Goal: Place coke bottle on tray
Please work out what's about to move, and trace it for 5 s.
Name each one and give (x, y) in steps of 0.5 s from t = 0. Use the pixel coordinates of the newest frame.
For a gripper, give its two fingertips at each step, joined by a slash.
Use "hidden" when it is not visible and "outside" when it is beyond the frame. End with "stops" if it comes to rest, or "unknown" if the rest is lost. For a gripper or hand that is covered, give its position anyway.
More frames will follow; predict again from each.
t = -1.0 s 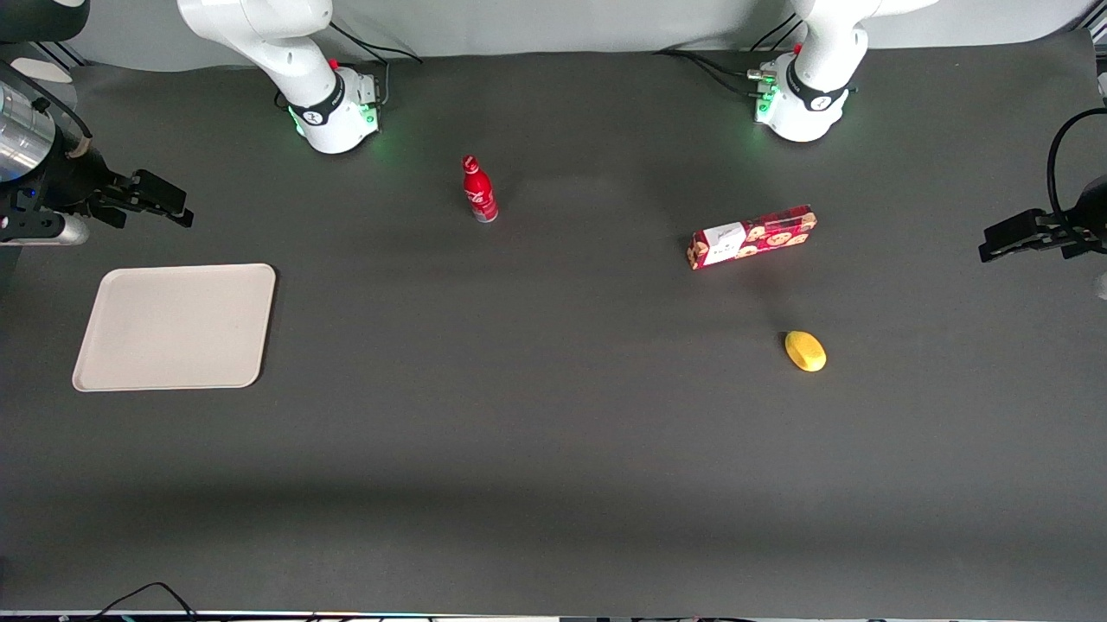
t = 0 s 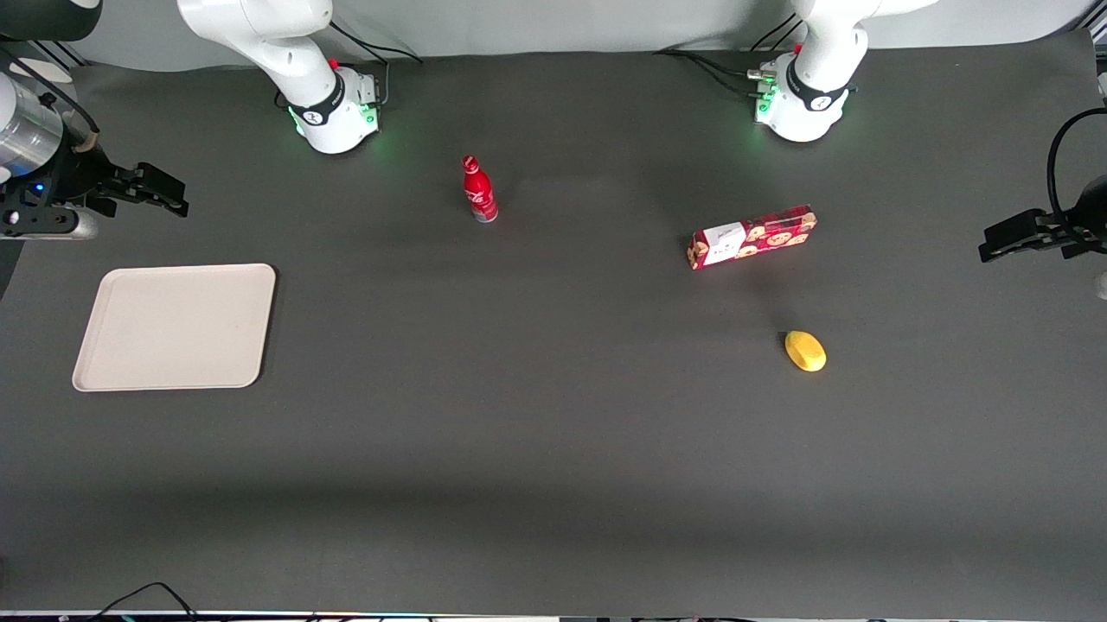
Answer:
red coke bottle: (479, 190) (479, 190) (479, 190) (479, 190) (479, 190) (479, 190) (479, 190) (479, 190) (481, 188) (482, 187) (417, 179)
gripper: (119, 211)/(184, 211) (135, 205)/(200, 202) (184, 168)/(250, 160) (348, 114)/(410, 109) (429, 137)/(480, 137) (447, 163)/(493, 166) (455, 163)/(499, 166) (465, 167)/(489, 168) (470, 167)/(485, 168) (477, 162)/(493, 162) (440, 142)/(460, 142)

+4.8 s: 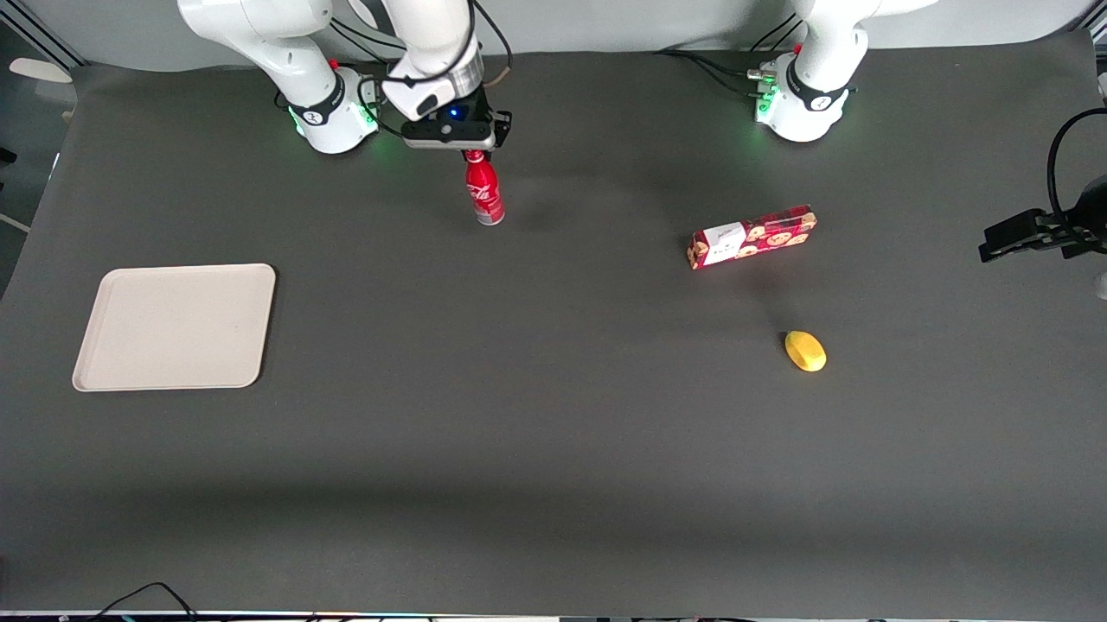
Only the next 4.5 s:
red coke bottle: (483, 187) (345, 171) (181, 176) (78, 228) (79, 288) (88, 303) stops
gripper: (469, 156)/(486, 156) (356, 127)/(378, 124) (124, 145)/(148, 140) (13, 206)/(36, 200) (39, 272)/(58, 265) (63, 299)/(80, 291) (46, 298)/(76, 285) (22, 301)/(74, 278) outside/(54, 256) (79, 154)/(151, 143)

